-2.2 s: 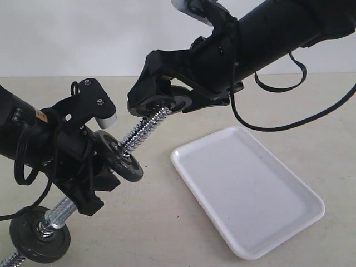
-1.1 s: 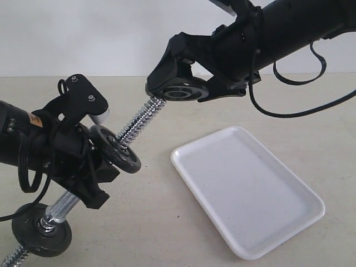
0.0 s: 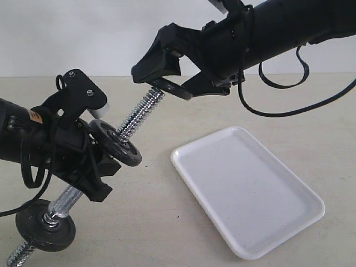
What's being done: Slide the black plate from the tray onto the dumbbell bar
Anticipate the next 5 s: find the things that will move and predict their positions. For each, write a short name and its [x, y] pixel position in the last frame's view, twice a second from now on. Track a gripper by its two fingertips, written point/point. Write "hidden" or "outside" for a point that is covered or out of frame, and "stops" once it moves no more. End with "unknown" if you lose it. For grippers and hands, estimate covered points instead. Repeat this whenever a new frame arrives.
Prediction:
black weight plate: [167, 87] [164, 90] [152, 96] [152, 95] [145, 104] [121, 144] [121, 146] [122, 149] [126, 156] [129, 158] [132, 156]
chrome dumbbell bar with plates: [83, 181] [84, 179] [81, 179] [82, 179] [82, 181] [81, 191] [81, 193] [81, 195] [83, 198] [86, 199] [88, 196]
robot's left gripper: [105, 159]/[113, 169] [106, 157]/[114, 167] [104, 157]/[112, 166] [104, 156]/[113, 166] [104, 156]/[113, 165] [104, 170]/[112, 180] [104, 171]/[112, 180] [104, 173]/[112, 183] [107, 178]/[116, 187] [110, 179]/[118, 188] [112, 174]/[122, 182]
robot's right gripper: [138, 77]/[179, 92] [136, 80]/[176, 96] [122, 87]/[164, 101] [121, 86]/[163, 99] [119, 83]/[165, 96] [124, 73]/[170, 86] [144, 89]/[189, 88] [184, 107]/[218, 97] [197, 116]/[226, 106] [198, 126]/[228, 118] [206, 155]/[237, 146]

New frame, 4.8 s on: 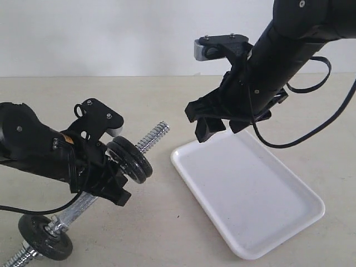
black weight plate: [132, 156] [132, 155] [122, 155] [118, 152] [113, 150] [105, 152] [110, 157] [118, 164] [128, 170] stops
chrome dumbbell bar with plates: [87, 197] [88, 196] [78, 192] [86, 194] [93, 196] [101, 200] [115, 205] [131, 211] [144, 217] [142, 217] [140, 218]
robot's left gripper: [112, 176]/[121, 183] [112, 174]/[122, 181] [104, 172]/[114, 178] [103, 172]/[114, 176] [103, 177]/[115, 176] [102, 183]/[113, 177] [114, 195]/[125, 187] [122, 198]/[133, 190] [134, 205]/[144, 195] [133, 204]/[145, 196] [125, 207]/[153, 186]
robot's right gripper: [200, 138]/[231, 130] [216, 184]/[246, 176] [217, 187]/[247, 179] [215, 187]/[246, 179] [226, 203]/[257, 195] [233, 197]/[249, 193] [230, 186]/[245, 182] stops

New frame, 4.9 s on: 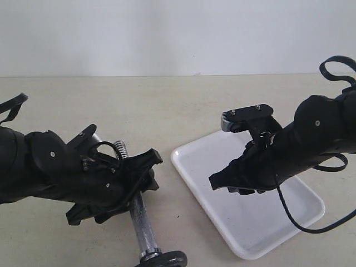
black weight plate: [129, 170] [125, 171] [126, 171] [156, 165] [178, 159] stops
chrome dumbbell bar with plates: [141, 217] [136, 219] [137, 220] [173, 211] [199, 204] stops
white tray: [247, 190] [247, 190] [247, 190] [249, 190] [257, 189] stops
robot's left gripper: [125, 207]/[152, 187] [125, 213]/[152, 192] [134, 204]/[164, 181] [138, 188]/[169, 164] [136, 153]/[165, 126] [119, 64]/[150, 35] outside outside outside outside outside
robot's right gripper: [230, 187]/[245, 182] [230, 187]/[245, 182] [230, 187]/[245, 183] [231, 191]/[246, 187] [231, 192]/[246, 187] [230, 185]/[245, 180] [224, 151]/[234, 149] outside outside outside outside

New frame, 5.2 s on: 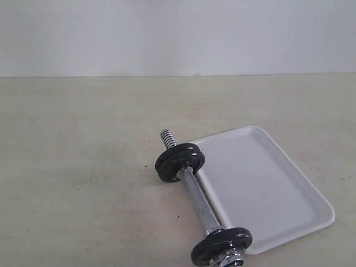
robot's right gripper: outside outside [347, 157]/[348, 156] [346, 156]/[348, 155] [351, 164]/[352, 164] [351, 164]/[353, 163] outside outside outside outside outside

